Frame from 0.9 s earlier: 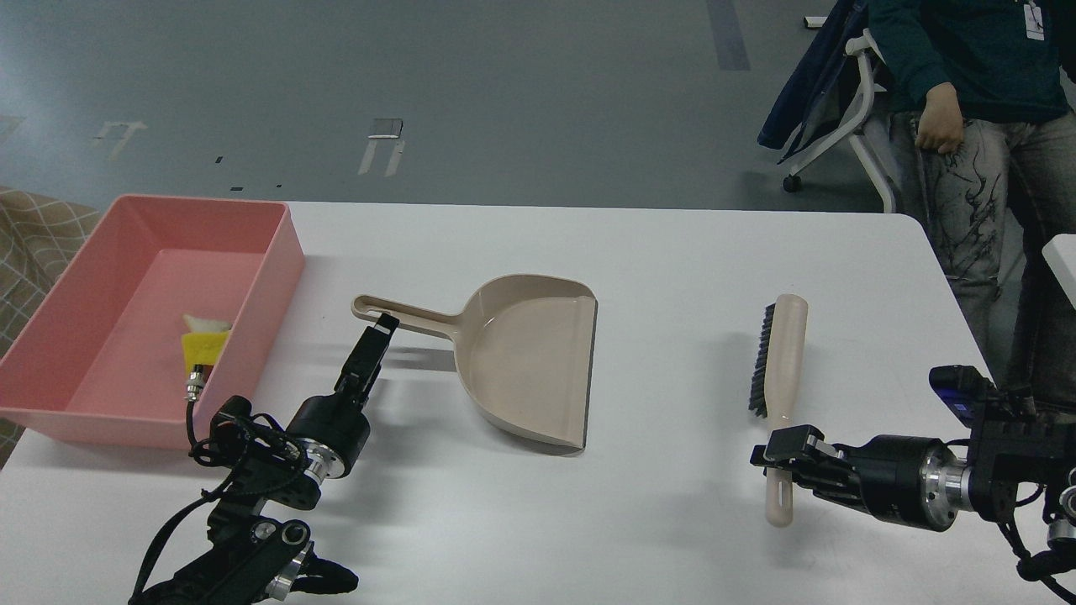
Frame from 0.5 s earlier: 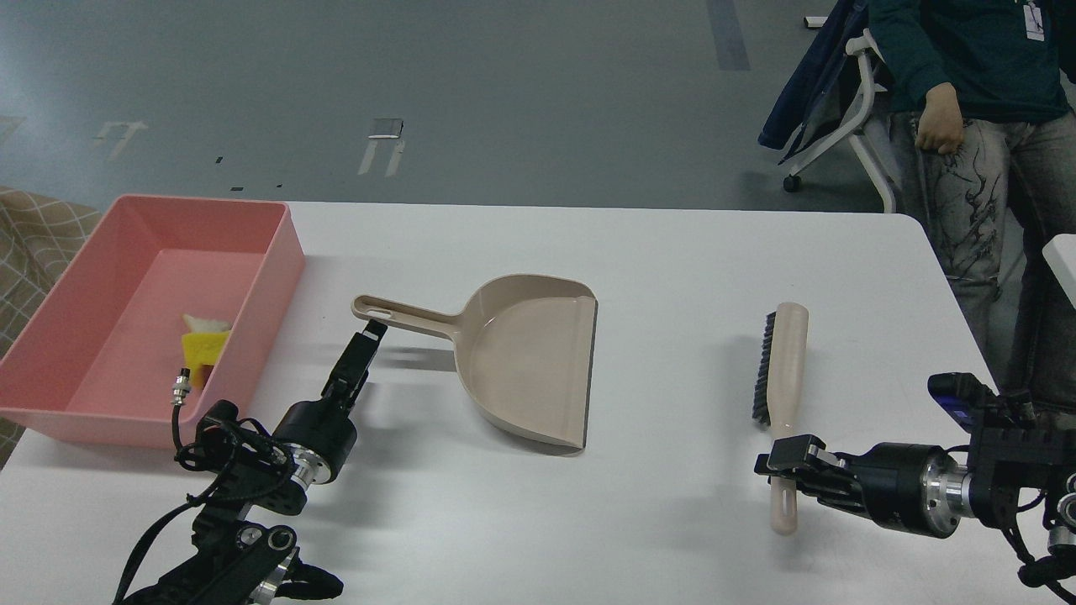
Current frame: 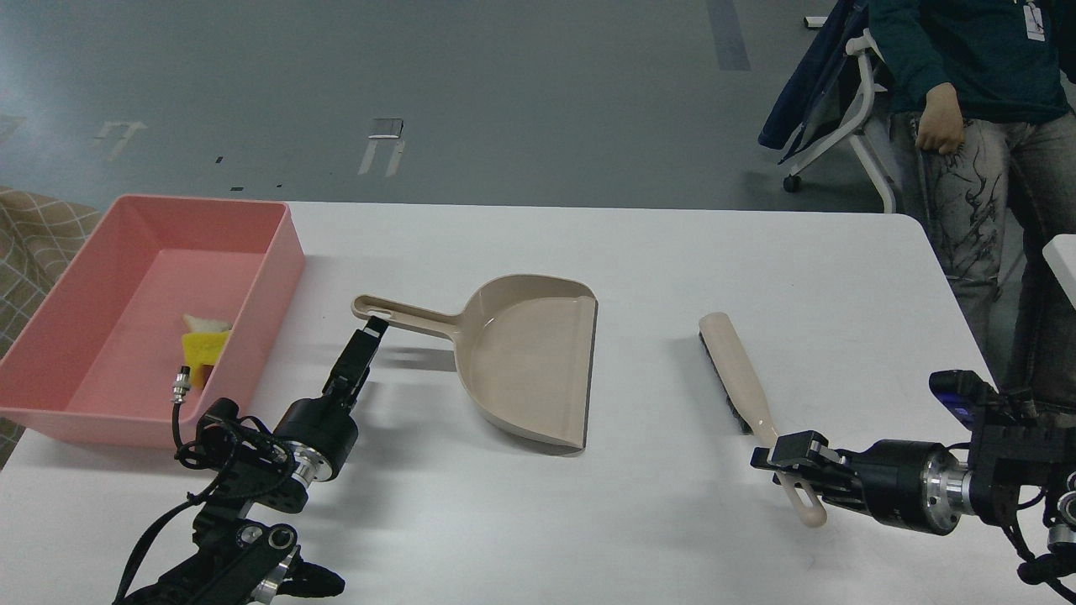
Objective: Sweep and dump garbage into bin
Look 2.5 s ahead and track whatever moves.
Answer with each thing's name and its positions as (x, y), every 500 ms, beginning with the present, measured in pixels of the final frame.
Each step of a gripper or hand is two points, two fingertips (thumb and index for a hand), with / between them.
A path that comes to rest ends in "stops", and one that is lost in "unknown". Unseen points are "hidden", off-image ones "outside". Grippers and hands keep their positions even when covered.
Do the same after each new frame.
beige hand brush with dark bristles: (755, 412) (729, 420) (704, 429) stops
human hand: (962, 140)/(950, 153) (958, 138)/(945, 152) (953, 137)/(938, 152) (928, 137)/(914, 152) (905, 135)/(890, 151) (888, 134)/(873, 150)
robot's left gripper: (381, 323)/(365, 363) (371, 314)/(354, 354) (278, 248)/(270, 294) (173, 35)/(214, 109) outside/(308, 20) unknown
robot's right gripper: (751, 457)/(778, 478) (756, 448)/(790, 475) (805, 316)/(844, 358) (931, 74)/(929, 145) outside/(933, 16) unknown

